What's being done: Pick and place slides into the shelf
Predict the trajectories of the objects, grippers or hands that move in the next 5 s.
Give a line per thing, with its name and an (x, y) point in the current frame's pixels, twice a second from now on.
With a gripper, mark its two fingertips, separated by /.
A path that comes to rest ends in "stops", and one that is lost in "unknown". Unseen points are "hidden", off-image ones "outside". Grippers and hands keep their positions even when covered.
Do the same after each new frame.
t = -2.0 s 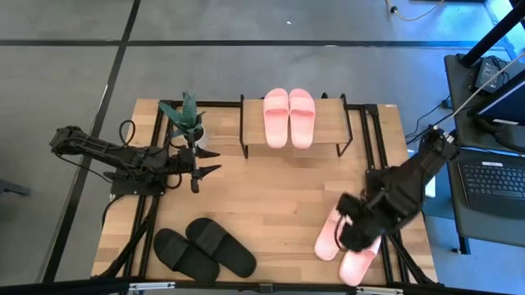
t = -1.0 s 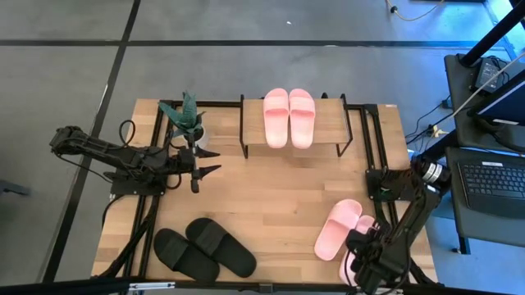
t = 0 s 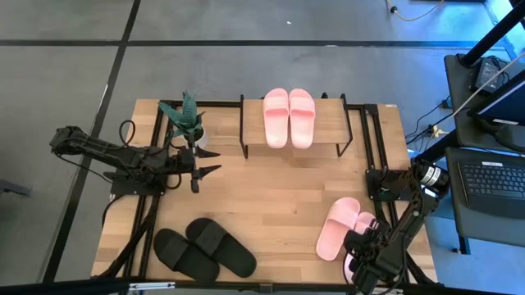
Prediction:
pink slide sandal: (359, 248) (360, 247) (360, 247) (347, 239) (335, 230) (315, 213) (303, 186) (308, 171) (315, 167) stops
robot's right gripper: (363, 247)/(368, 237) (364, 241)/(370, 233) (370, 240)/(370, 240) (379, 240)/(379, 240) (359, 228)/(359, 228) (319, 197)/(319, 197) (300, 170)/(300, 170) (311, 156)/(311, 156) (322, 153)/(322, 153) (317, 156)/(318, 153) (316, 156)/(319, 151)

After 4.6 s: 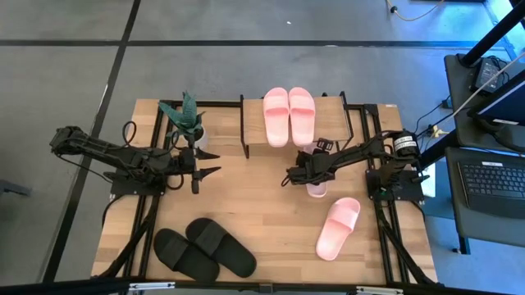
pink slide sandal: (315, 167) (315, 168) (315, 168) (316, 169) (316, 169) (316, 169) (316, 169) (316, 168) (317, 163) (318, 151) (319, 143)
robot's right gripper: (317, 156)/(319, 153) (316, 156)/(319, 150) (317, 160)/(320, 151) (315, 173)/(319, 163) (305, 222)/(304, 209) (305, 221)/(304, 208) (311, 219)/(311, 209) (311, 211)/(312, 201) (308, 201)/(311, 191) (308, 185)/(312, 176) (313, 175)/(318, 166)

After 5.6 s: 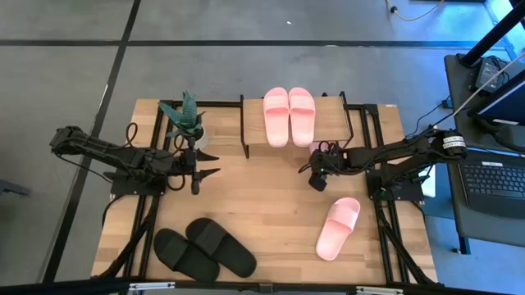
pink slide sandal: (338, 229) (338, 229) (338, 229) (338, 229) (338, 229) (338, 229) (339, 225) (340, 221) (319, 200) (305, 183) (304, 175)
robot's right gripper: (312, 170)/(317, 161) (310, 172)/(316, 162) (314, 197)/(319, 186) (329, 225)/(334, 212) (340, 240)/(346, 229) (345, 233)/(351, 222) (352, 219)/(355, 214) (350, 207)/(350, 207) (326, 184)/(327, 184) (310, 165)/(310, 165) (310, 159)/(310, 159)

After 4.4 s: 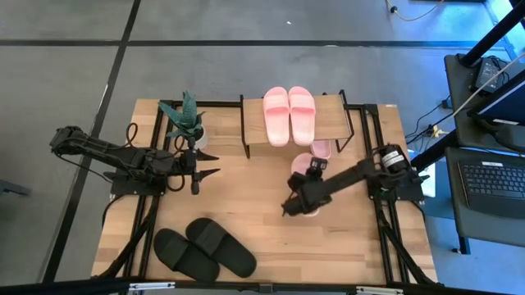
pink slide sandal: (305, 184) (304, 176) (303, 170) (303, 170) (303, 170) (304, 172) (304, 172) (304, 172) (304, 172) (303, 168) (302, 163)
robot's right gripper: (311, 169)/(311, 169) (310, 160)/(310, 160) (308, 156)/(309, 153) (308, 156)/(310, 152) (307, 160)/(310, 150) (306, 164)/(310, 154) (310, 206)/(311, 194) (313, 225)/(311, 214) (308, 214)/(307, 203) (308, 217)/(308, 206) (303, 202)/(304, 190)

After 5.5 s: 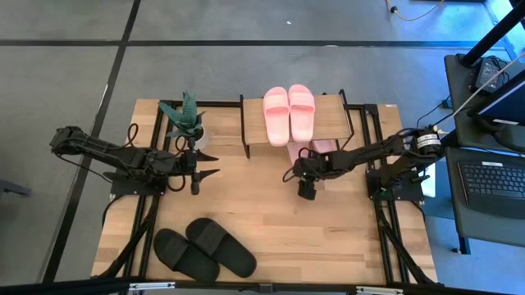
pink slide sandal: (299, 145) (297, 138) stops
robot's left gripper: (219, 160)/(220, 169) (219, 160)/(220, 169) (219, 160)/(220, 170) (219, 160)/(220, 170) (222, 170)/(221, 179) (237, 167)/(236, 177) (249, 155)/(250, 163) (251, 143)/(253, 151) (249, 136)/(251, 144) (245, 159)/(243, 168) (237, 161)/(236, 171)
robot's right gripper: (299, 183)/(301, 172) (298, 175)/(301, 165) (298, 173)/(301, 163) (283, 185)/(285, 174) (271, 194)/(270, 181) (288, 189)/(288, 175) (302, 184)/(302, 170) (303, 184)/(302, 171) (303, 185)/(303, 171) (305, 180)/(306, 166) (339, 126)/(350, 118)

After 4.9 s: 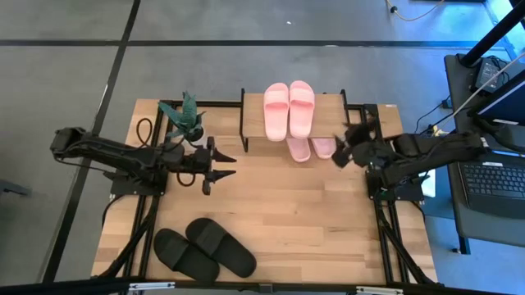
wooden shelf with black frame: (294, 118) (294, 118) (294, 118) (291, 118) (283, 118) stops
pink slide sandal: (276, 111) (276, 111) (276, 111) (273, 111) (265, 111) stops
pink slide sandal: (301, 109) (301, 109) (301, 109) (298, 109) (291, 109) stops
robot's left gripper: (237, 161)/(236, 171) (230, 176)/(226, 187) (224, 190)/(219, 201) (224, 192)/(219, 203) (225, 192)/(220, 202) (224, 191)/(219, 202) (217, 206)/(211, 217) (223, 219)/(221, 231) (229, 234)/(230, 246) (233, 239)/(236, 250) (221, 232)/(226, 241)
robot's right gripper: (333, 135)/(343, 125) (350, 114)/(363, 108) (343, 117)/(354, 112) (333, 120)/(344, 115) (324, 119)/(334, 114) (333, 108)/(345, 103) (331, 128)/(339, 118) (315, 150)/(321, 140) (313, 155)/(319, 145) (312, 164)/(316, 153) (312, 168)/(316, 157)

